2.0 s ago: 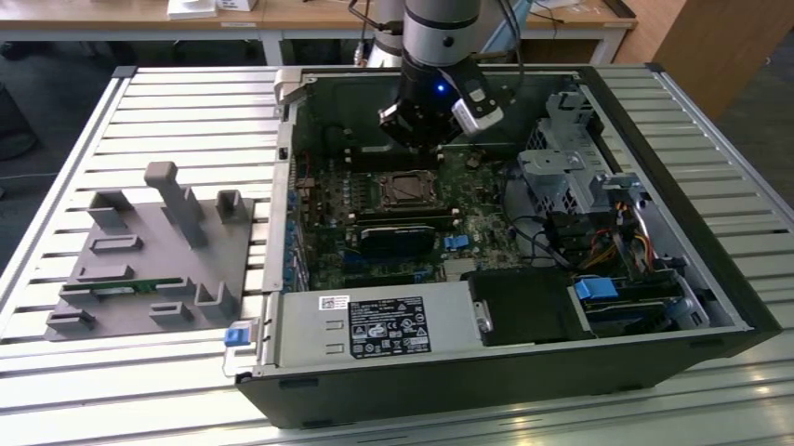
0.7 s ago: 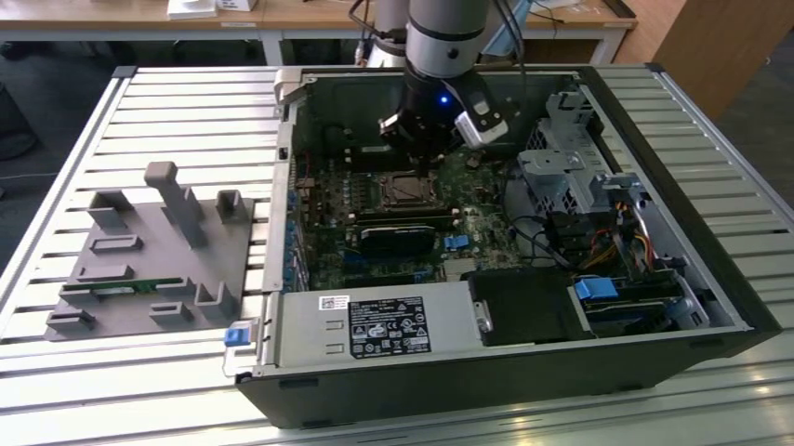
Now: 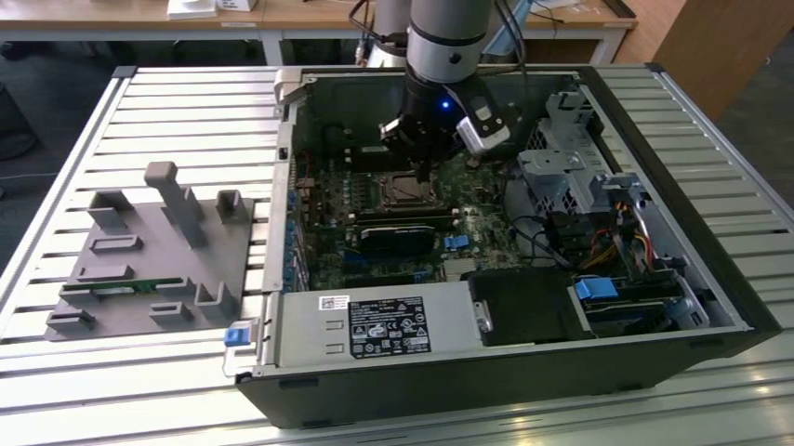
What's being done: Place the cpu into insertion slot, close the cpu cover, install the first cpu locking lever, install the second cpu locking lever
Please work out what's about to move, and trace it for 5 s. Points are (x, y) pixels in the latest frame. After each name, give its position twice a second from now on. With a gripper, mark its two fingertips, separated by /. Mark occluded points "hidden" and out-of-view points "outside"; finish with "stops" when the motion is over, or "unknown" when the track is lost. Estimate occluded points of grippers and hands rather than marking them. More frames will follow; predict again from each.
gripper: (421, 185)/(421, 185) (422, 188)/(421, 188) (422, 191)/(422, 191) (423, 194)/(422, 194) (421, 198)/(421, 198) (408, 201)/(407, 201) (402, 203)/(401, 203) (402, 204)/(401, 204) (397, 206)/(397, 206) stops

